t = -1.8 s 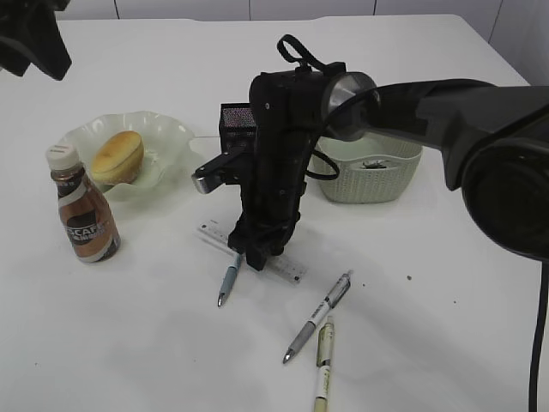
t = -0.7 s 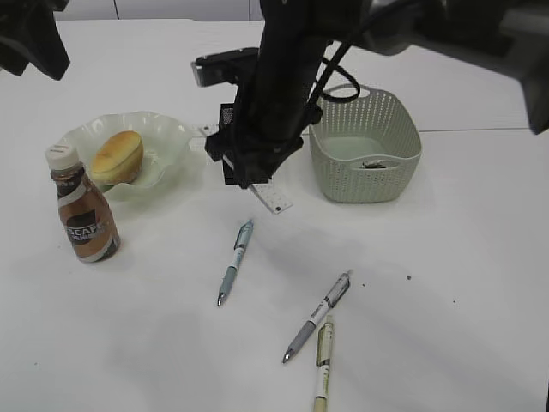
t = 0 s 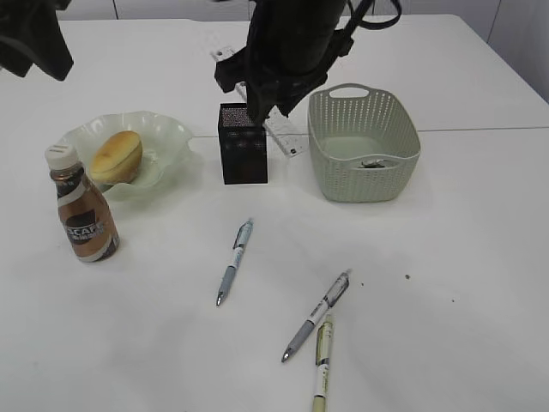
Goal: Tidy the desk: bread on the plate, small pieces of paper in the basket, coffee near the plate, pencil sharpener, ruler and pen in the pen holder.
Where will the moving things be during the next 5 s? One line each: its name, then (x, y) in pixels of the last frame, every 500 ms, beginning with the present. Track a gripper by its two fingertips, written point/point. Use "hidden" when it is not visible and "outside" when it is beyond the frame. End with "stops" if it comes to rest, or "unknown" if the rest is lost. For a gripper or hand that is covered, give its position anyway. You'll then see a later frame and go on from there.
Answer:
clear plastic ruler: (257, 102) (264, 45) (250, 31) (231, 32) (234, 44) (237, 55) (237, 65) (236, 74) (239, 77) (239, 79) (239, 97)
robot's right gripper: (252, 121)/(273, 113) (258, 54)/(280, 44) (233, 39)/(254, 28) (218, 44)/(238, 34) (225, 45)/(244, 36) (224, 57)/(242, 49) (222, 76)/(239, 68) (228, 88)/(245, 81) (231, 94)/(247, 87) stops

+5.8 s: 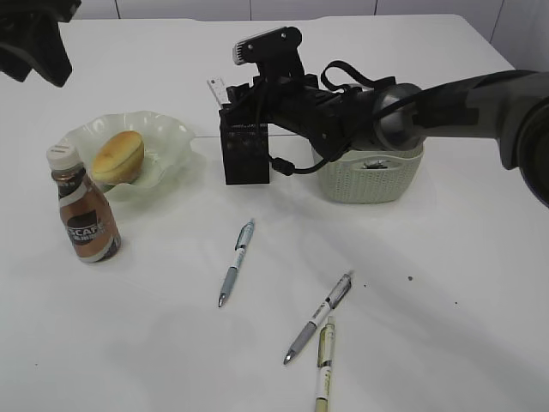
robot's left gripper: (30, 70)/(62, 74) (30, 70)/(62, 74) (30, 70)/(62, 74) (39, 73)/(71, 76) (83, 84)/(115, 88) (118, 101)/(149, 108) (172, 158)/(200, 168) (183, 182)/(209, 194) (212, 200)/(235, 208) (228, 238)/(250, 243) (229, 253)/(250, 258)
robot's right gripper: (229, 96)/(251, 87) (232, 94)/(255, 86) (251, 74)/(278, 71) (279, 67)/(313, 69) (283, 105)/(319, 110) (292, 73)/(330, 78) (465, 17)/(509, 9) outside outside stops

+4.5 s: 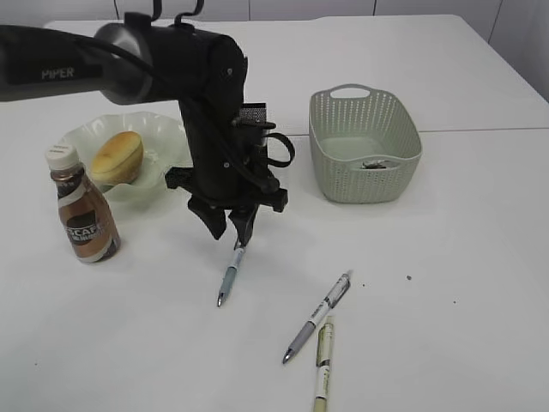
light blue pen: (235, 262) (235, 262) (235, 262) (235, 262) (233, 262) (228, 251) (227, 203) (231, 138) (235, 69) (241, 46) (251, 68)
robot's left gripper: (228, 236)/(250, 242) (229, 254)/(250, 259) (230, 258)/(251, 263) (231, 264)/(250, 269) (237, 268)/(241, 269) (232, 256)/(237, 257) (232, 203)/(237, 204) (232, 146)/(237, 147) (241, 76)/(245, 77) (249, 57)/(253, 58) (263, 76)/(267, 76)

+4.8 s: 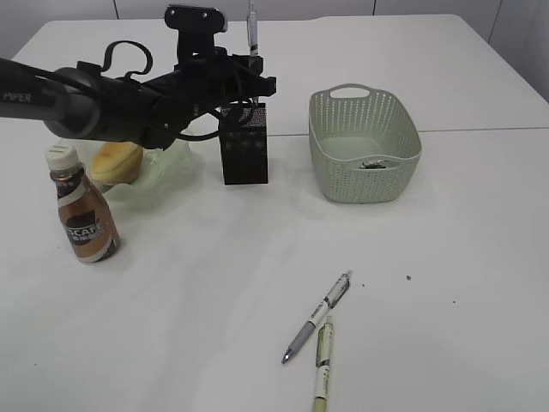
light blue pen: (253, 60) (248, 85) (247, 93) (249, 120) (250, 129) hidden hidden hidden hidden hidden hidden
robot's left gripper: (261, 66)/(265, 66) (255, 88)/(259, 88) (251, 94)/(256, 95) (244, 101)/(260, 103) (235, 75)/(254, 77) (227, 93)/(249, 98) (236, 174)/(258, 185) (270, 237)/(289, 250) (283, 288)/(301, 301) (300, 282)/(317, 295) (320, 282)/(337, 294)

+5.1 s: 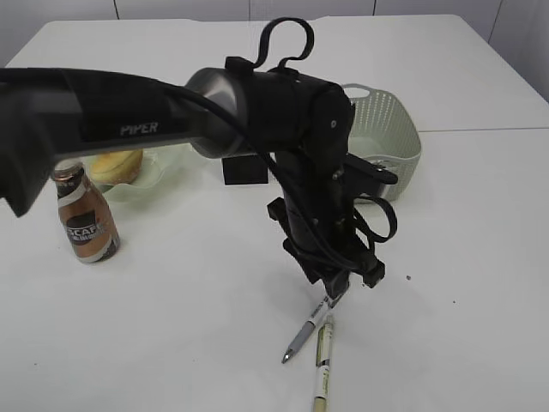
grey and white pen: (317, 316) (317, 316) (317, 316) (317, 316) (317, 316) (315, 315) (311, 321) (302, 323) (282, 299) (282, 233) (280, 176)
yellow-green pen: (323, 368) (323, 368) (323, 368) (323, 368) (323, 368) (323, 368) (323, 369) (320, 377) stops
robot's left gripper: (325, 283)/(341, 295) (331, 294)/(347, 306) (332, 300)/(348, 313) (337, 296)/(353, 308) (334, 297)/(350, 309) (331, 301)/(343, 311) (331, 310)/(335, 314) (326, 320)/(329, 323) (301, 288)/(305, 291) (303, 218)/(306, 220) (297, 160)/(301, 161)

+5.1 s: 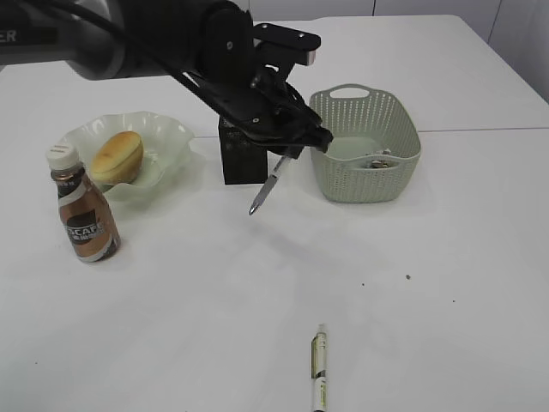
grey and white pen: (280, 167) (284, 147) (271, 90) (256, 39) (253, 55) (254, 76) (252, 80) (251, 84) (236, 124) stops
robot's left gripper: (297, 151)/(301, 153) (295, 133)/(298, 135) (296, 75)/(300, 76) (258, 12)/(262, 12) (261, 39)/(265, 39) (260, 60)/(263, 60) (257, 62)/(261, 62) (256, 67)/(261, 67) (250, 67)/(267, 69) (231, 23)/(251, 24) (206, 61)/(230, 64)

